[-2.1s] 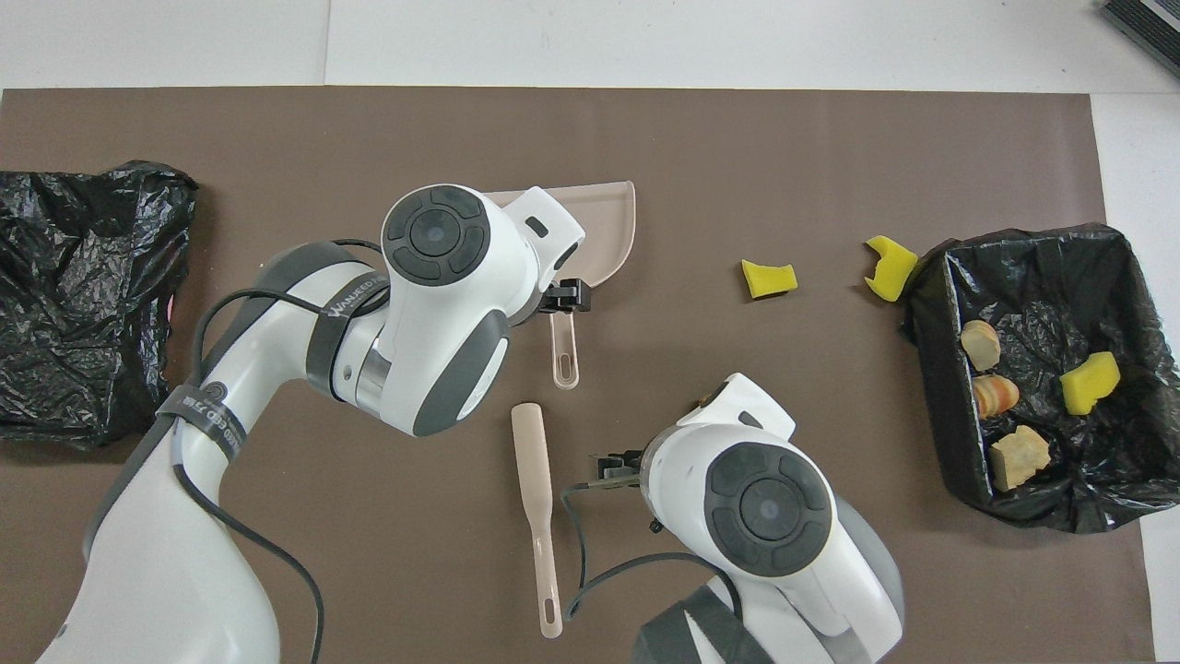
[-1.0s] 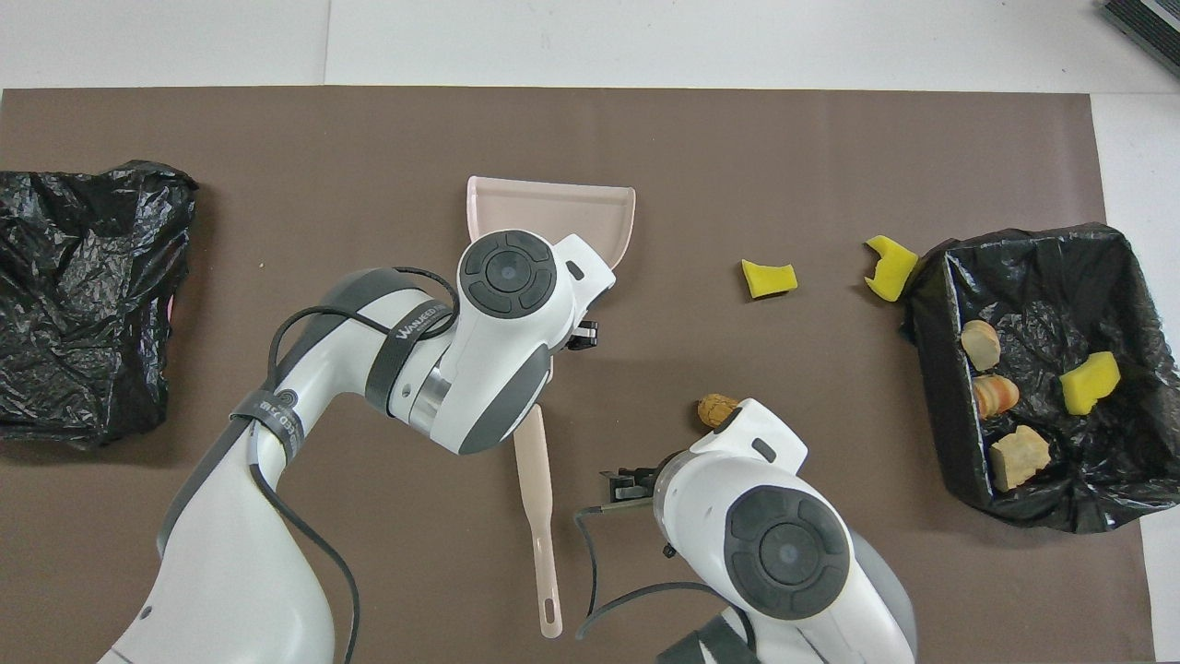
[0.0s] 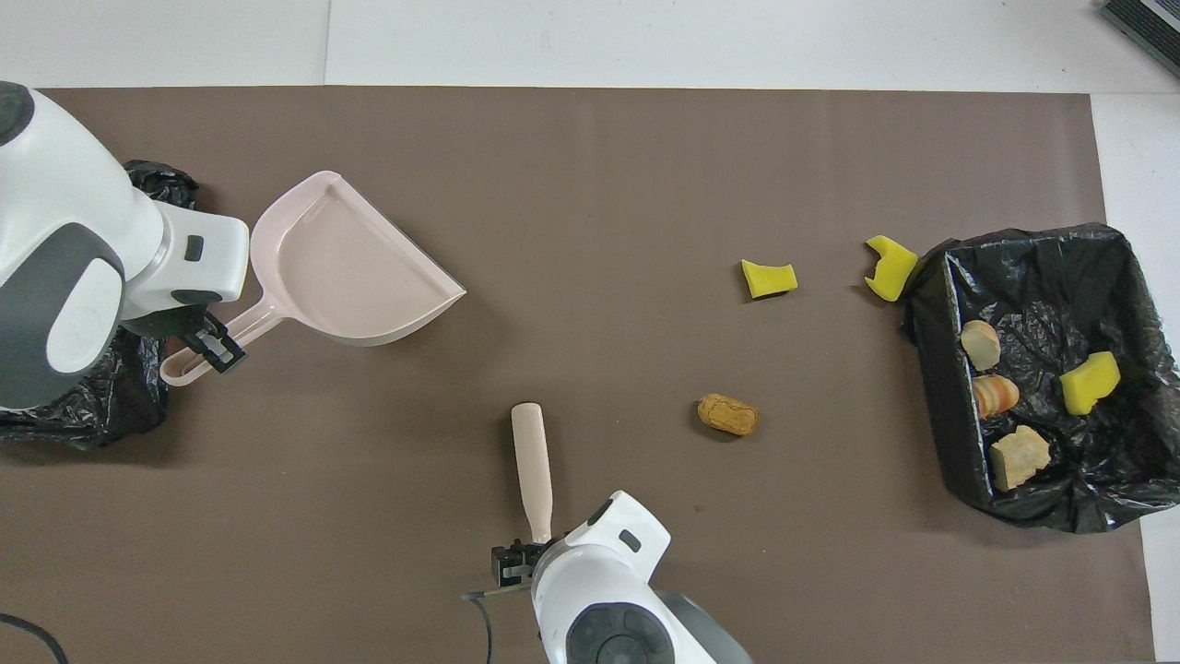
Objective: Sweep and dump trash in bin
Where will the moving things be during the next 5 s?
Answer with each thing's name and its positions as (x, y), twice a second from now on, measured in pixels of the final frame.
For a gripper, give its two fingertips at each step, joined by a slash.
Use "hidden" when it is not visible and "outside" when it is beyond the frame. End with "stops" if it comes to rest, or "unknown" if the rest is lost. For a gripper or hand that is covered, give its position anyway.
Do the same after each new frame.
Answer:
beige dustpan: (334, 275) (310, 327) (308, 334) (315, 338) (350, 358) (398, 359) (481, 369) (489, 369) (488, 369) (485, 372) (477, 376)
beige hand brush: (538, 515) (538, 515) (538, 515) (542, 512) (564, 496) (685, 422) (844, 362) (925, 314) (916, 309) (837, 339) (645, 396)
yellow sponge wedge: (769, 278) (769, 278) (769, 278) (769, 278) (769, 278) (769, 278) (769, 278) (769, 278) (769, 278) (734, 286) (571, 323)
notched yellow sponge piece: (891, 267) (891, 267) (891, 267) (891, 267) (891, 267) (891, 267) (891, 267) (892, 267) (888, 270) (814, 299) (601, 369)
robot's left gripper: (239, 353)/(219, 335) (186, 388)/(174, 366) (176, 387)/(167, 364) (181, 382)/(174, 358) (220, 395)/(216, 371) (278, 385)/(275, 361) (370, 406)/(365, 382) (376, 409)/(370, 385) (374, 413)/(368, 389) (370, 417)/(364, 394) (364, 422)/(358, 399)
robot's right gripper: (596, 536)/(523, 543) (585, 566)/(518, 576) (581, 560)/(527, 570) (568, 557)/(541, 563) (583, 539)/(563, 541) (702, 475)/(680, 474) (868, 401)/(845, 402) (946, 341)/(924, 345) (893, 357)/(873, 359) (760, 393)/(742, 397) (667, 435)/(650, 442)

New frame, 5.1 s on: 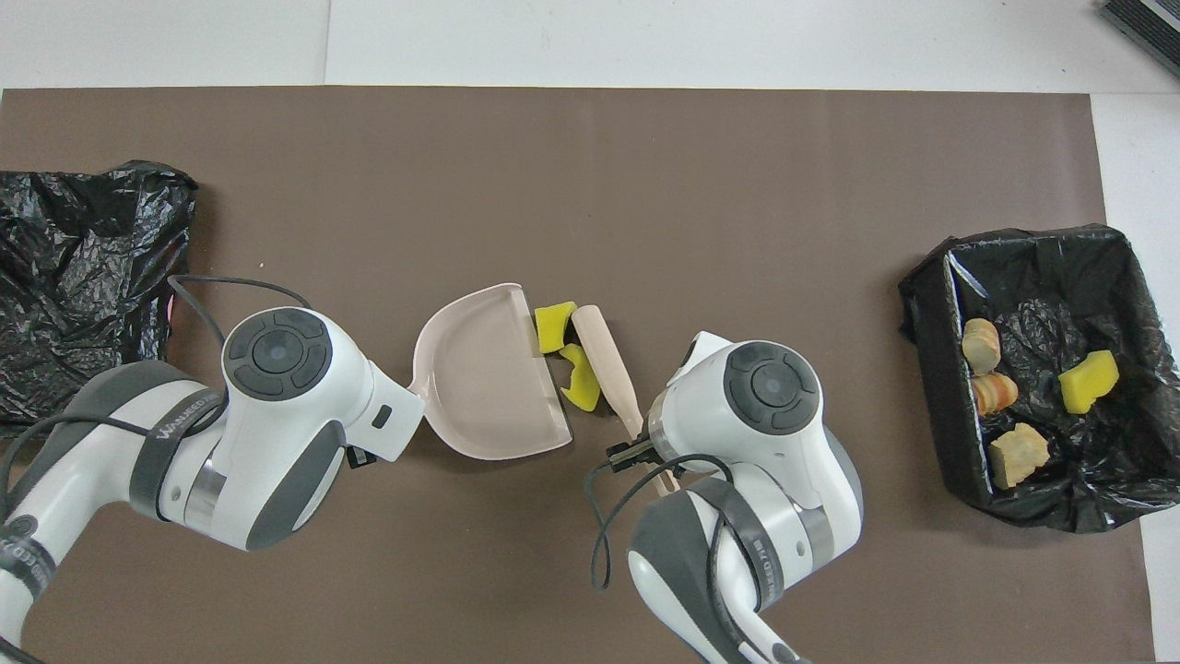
beige dustpan: (476, 376) (476, 376) (477, 376) (479, 374) (479, 374) (479, 374) (478, 372) (478, 367) (463, 348) (307, 293) (154, 285)
beige hand brush: (625, 402) (584, 420) (701, 416) (779, 460) (734, 476) (626, 476) (562, 467) (600, 455) (633, 455) (583, 508) (535, 544)
yellow sponge wedge: (553, 326) (501, 334) (502, 333) (505, 332) (505, 332) (508, 330) (520, 320) (519, 313) (500, 289) (344, 229) (183, 222)
notched yellow sponge piece: (579, 376) (515, 409) (517, 409) (520, 408) (520, 408) (511, 396) (463, 337) (466, 332) (446, 310) (286, 257) (128, 250)
brown nugget: hidden hidden (726, 415) (724, 415) (695, 412) (582, 409) (482, 403) (485, 397) (469, 375) (320, 326) (160, 322)
robot's left gripper: (364, 423)/(358, 400) (365, 423)/(358, 400) (366, 424)/(360, 401) (370, 423)/(363, 400) (371, 423)/(364, 400) (371, 423)/(364, 400) (370, 422)/(363, 400) (376, 422)/(368, 400) (341, 385)/(329, 364) (187, 367)/(174, 344) (28, 382)/(15, 358)
robot's right gripper: (655, 443)/(637, 450) (584, 471)/(565, 478) (725, 463)/(703, 465) (804, 521)/(783, 517) (742, 525)/(722, 519) (630, 527)/(610, 525) (570, 519)/(551, 523) (621, 515)/(600, 517) (655, 518)/(633, 520) (597, 574)/(576, 577) (545, 596)/(524, 599)

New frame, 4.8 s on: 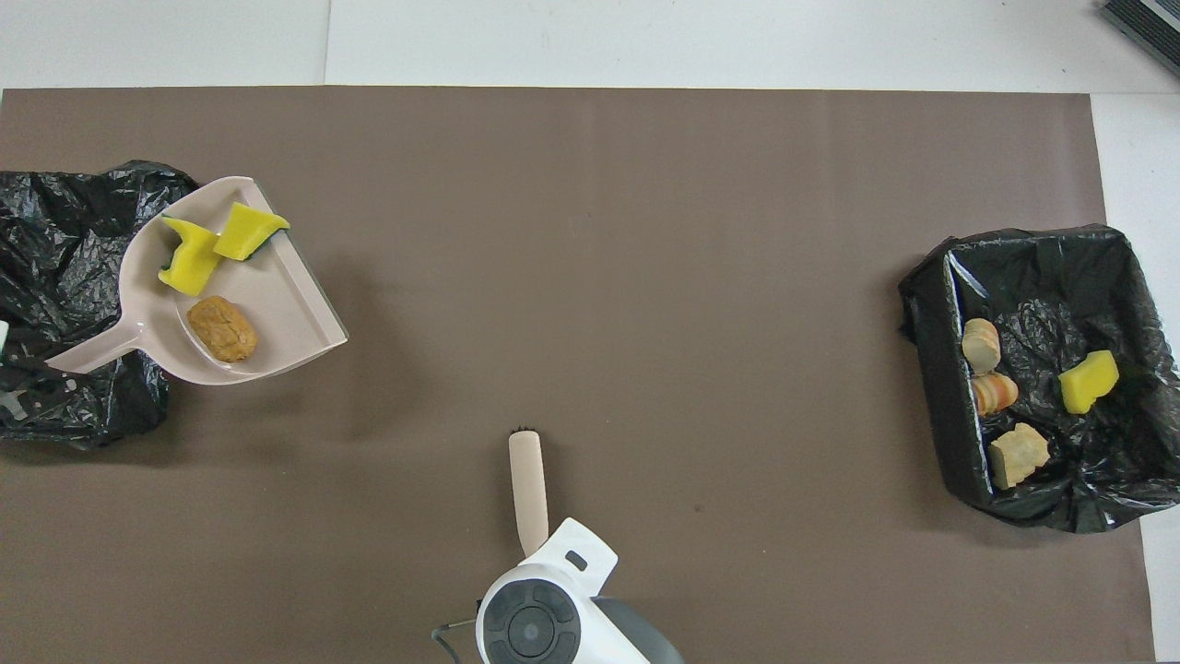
beige dustpan: (208, 293) (45, 270) (17, 309) (5, 344) (4, 364) (4, 361) hidden hidden hidden (15, 227) (72, 220)
yellow sponge wedge: (249, 231) (53, 205) hidden hidden hidden (8, 278) (9, 273) (10, 278) (15, 296) hidden (15, 297)
notched yellow sponge piece: (188, 255) (8, 240) hidden hidden hidden hidden hidden hidden (4, 255) hidden hidden
brown nugget: (221, 328) (38, 309) hidden hidden hidden (76, 326) (87, 315) stops
robot's left gripper: (80, 377)/(67, 353) outside outside outside outside outside outside outside outside outside (17, 336)/outside
robot's right gripper: (550, 596)/(531, 598) (573, 577)/(515, 581) (668, 496)/(584, 513) (785, 384)/(701, 418) (916, 325)/(829, 358) (1016, 299)/(923, 323) (1139, 293)/(1038, 305) (1122, 320)/(1024, 320) (1166, 325)/(1066, 319) outside/(1089, 317) (1175, 308)/(1074, 306)

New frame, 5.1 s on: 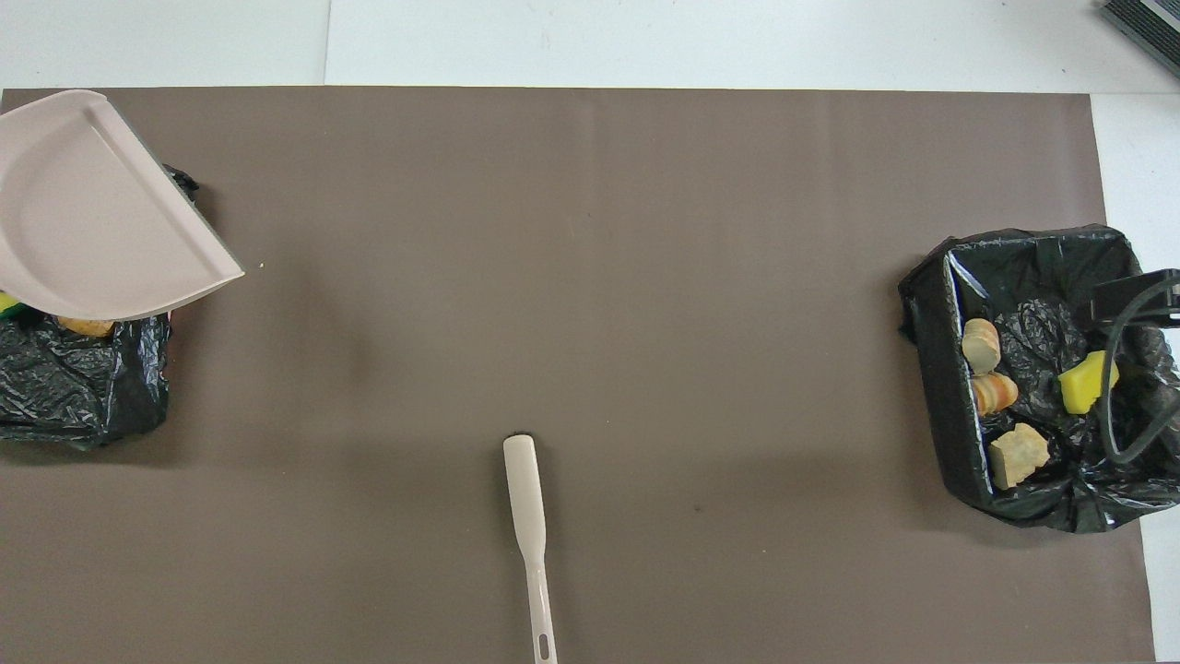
beige dustpan: (79, 220) (364, 223) (470, 229) (547, 271) (550, 278) (551, 284) stops
robot's left gripper: (56, 337)/(26, 315) (327, 347)/(298, 335) (481, 365)/(455, 360) (535, 385)/(512, 380) (540, 387)/(516, 384) (550, 389)/(526, 388) (550, 389)/(527, 388) (559, 388)/(524, 386) (510, 354)/(436, 358) (361, 355)/(282, 350) (241, 372)/(153, 359)

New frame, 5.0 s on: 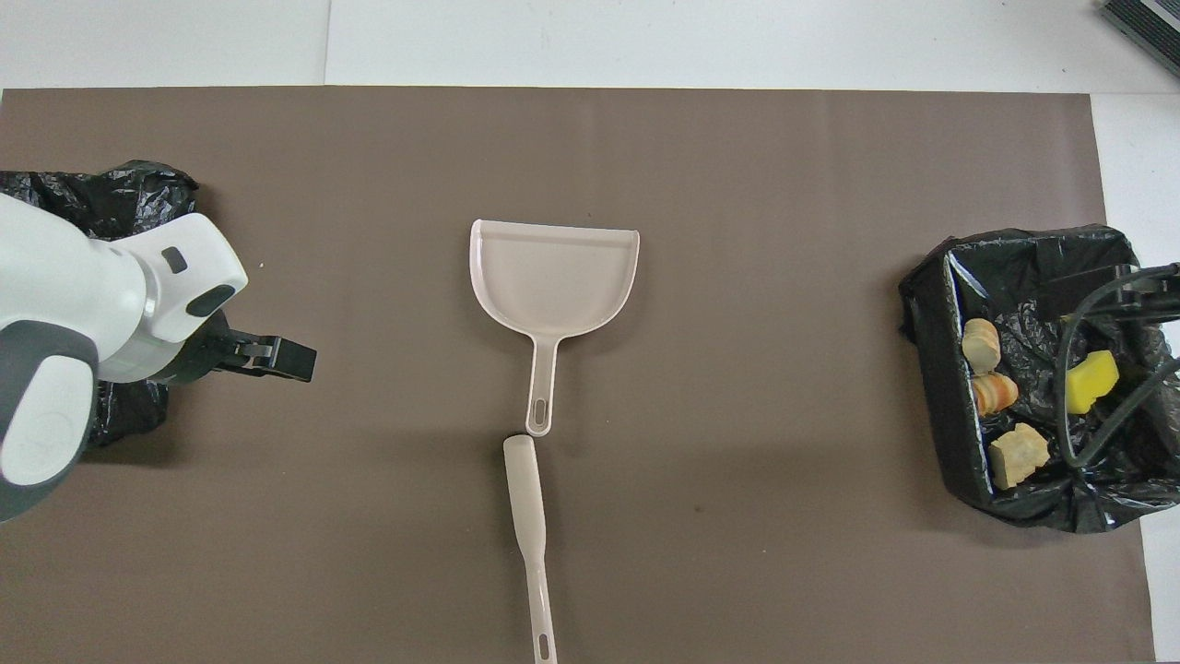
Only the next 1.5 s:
robot's left gripper: (247, 372)/(159, 360) (131, 390)/(29, 377) (125, 402)/(21, 388) (112, 393)/(7, 381)

